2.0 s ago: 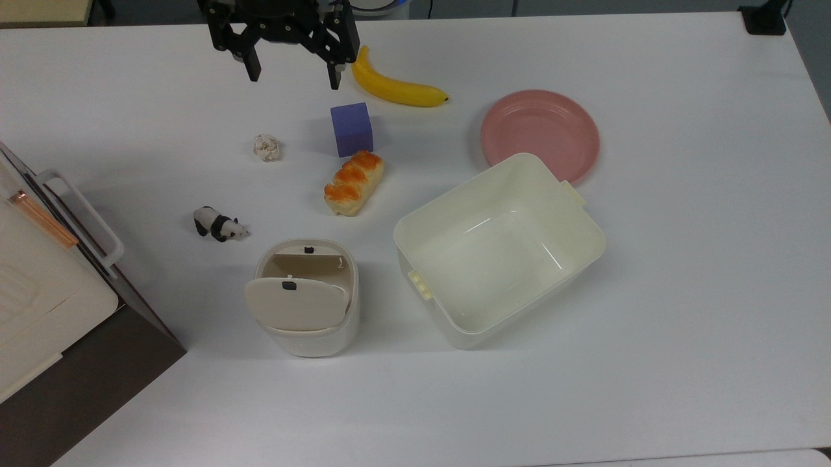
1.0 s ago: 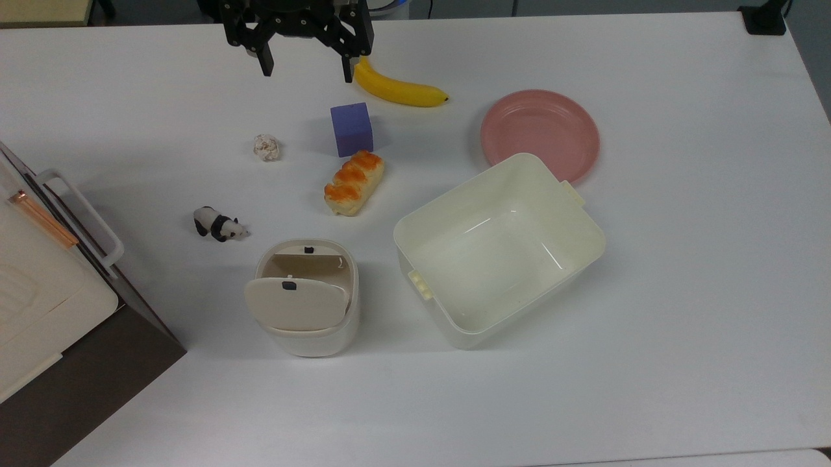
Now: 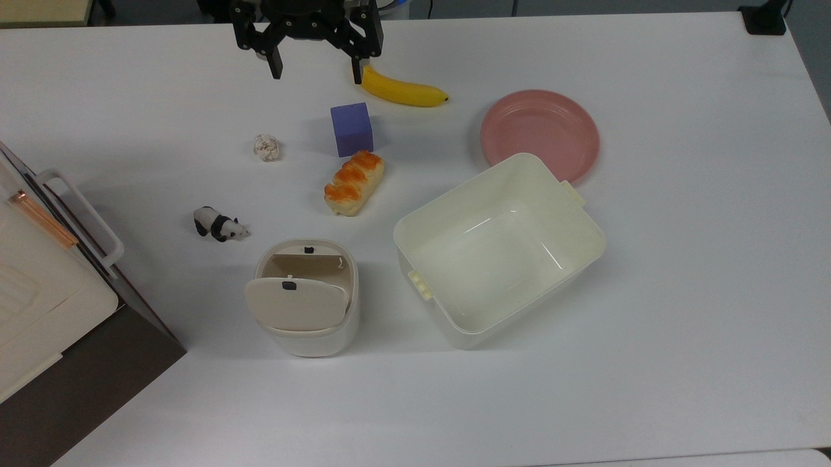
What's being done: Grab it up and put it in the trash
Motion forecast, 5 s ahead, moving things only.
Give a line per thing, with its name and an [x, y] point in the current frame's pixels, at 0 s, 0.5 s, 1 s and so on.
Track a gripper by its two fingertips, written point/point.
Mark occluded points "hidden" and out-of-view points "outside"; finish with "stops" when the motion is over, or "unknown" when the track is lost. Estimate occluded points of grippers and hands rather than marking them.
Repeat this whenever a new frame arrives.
gripper: [281, 74]/[355, 78] [282, 75]/[356, 79] [288, 76]/[362, 80] [290, 83]/[361, 87] [272, 119]/[336, 125] [261, 116]/[322, 121] [251, 120]/[310, 124] [262, 128]/[317, 132] [245, 125]/[299, 130] [235, 126]/[287, 132] [240, 134]/[289, 138]

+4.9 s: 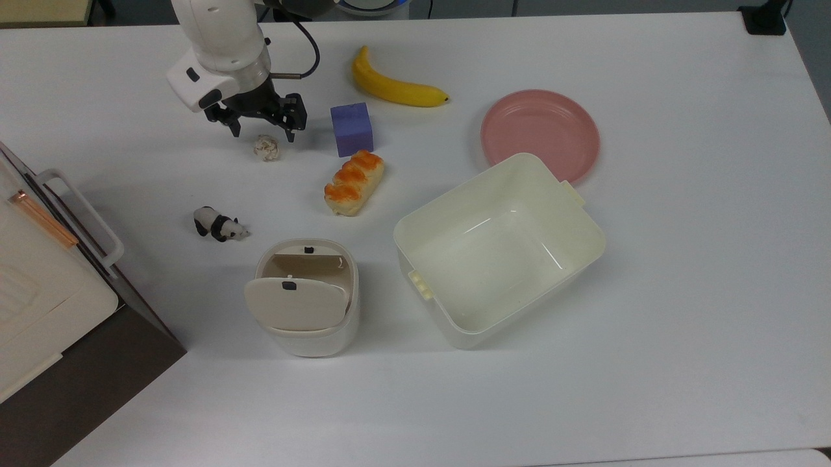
crumpled white paper ball: [267, 148] [267, 148] [267, 148] [264, 150] [253, 154] [243, 144] [273, 157] [270, 175] [268, 182] [291, 213] [302, 240]
gripper: [240, 133]/[289, 138] [243, 136]/[288, 140] [249, 148]/[287, 151] [256, 152]/[271, 153] [248, 156]/[258, 158] [232, 144]/[241, 145] [271, 157]/[279, 158] [263, 177]/[270, 178] [258, 180]/[265, 181] [282, 203]/[288, 204] [296, 244]/[302, 245]

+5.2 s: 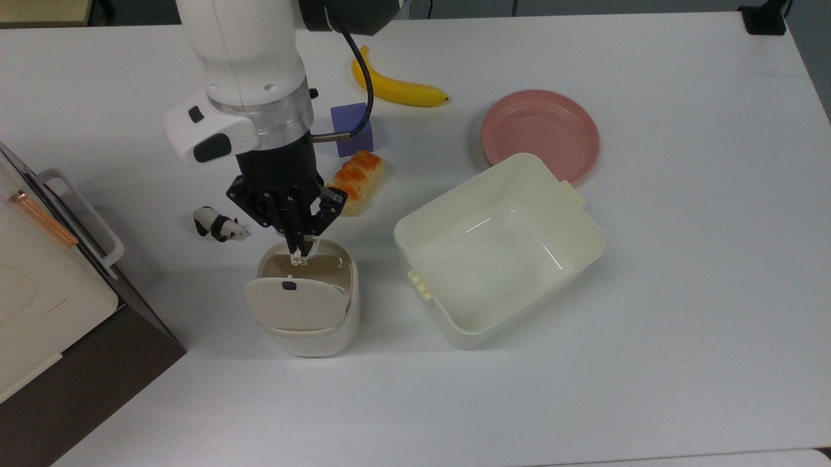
crumpled white paper ball: [303, 249] [309, 275] hidden hidden hidden hidden hidden hidden hidden hidden hidden
gripper: [297, 248]/[303, 250] [307, 279]/[313, 280] [284, 278]/[328, 290] [272, 247]/[331, 262] [273, 196]/[328, 208] [259, 135]/[316, 146] [270, 102]/[325, 111] [283, 75]/[337, 83] [290, 72]/[344, 79] [302, 69]/[365, 74] [297, 66]/[371, 70]

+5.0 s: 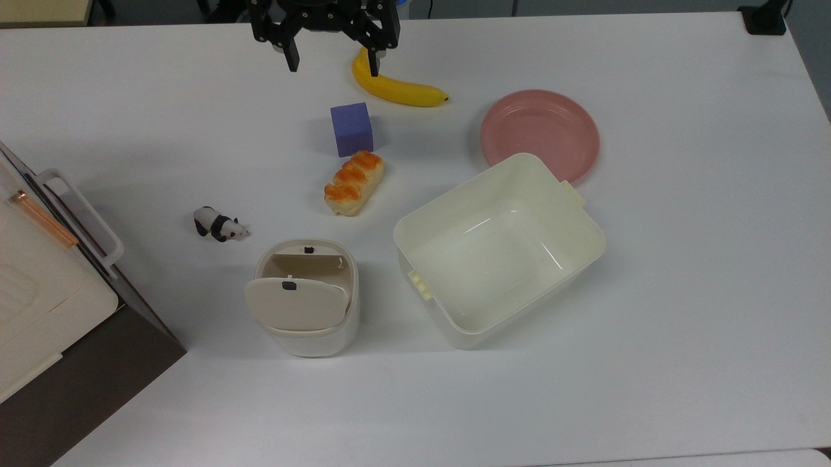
gripper: [297, 66]/[371, 70] [297, 63]/[370, 68] [297, 63]/[370, 68] [300, 56]/[374, 61] [307, 32]/[382, 36] [312, 28]/[387, 32] [312, 26]/[388, 30] [321, 31]/[398, 33] [320, 31]/[397, 34] [318, 21]/[396, 25] [318, 21]/[396, 25]

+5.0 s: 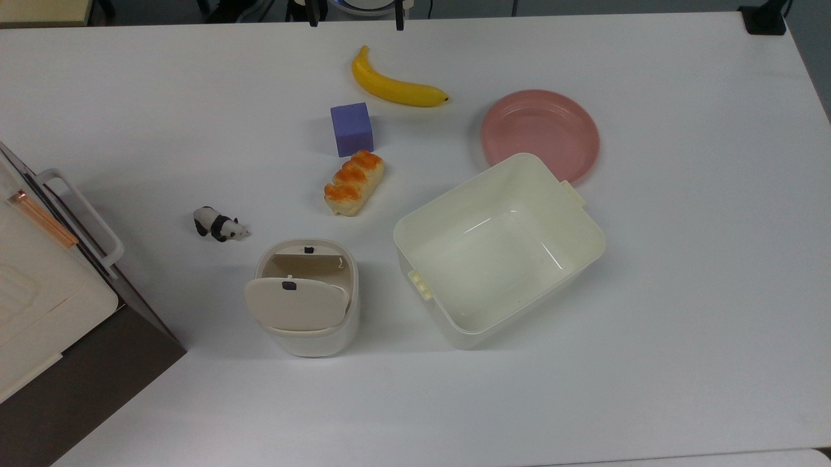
gripper: [318, 21]/[396, 25] [318, 21]/[397, 24] [318, 21]/[396, 24] [312, 20]/[390, 23] [310, 18]/[388, 23] [308, 18]/[387, 22] [308, 17]/[386, 21] [306, 17]/[384, 21] [305, 17]/[383, 22] [300, 21]/[378, 21] [301, 24]/[379, 20]

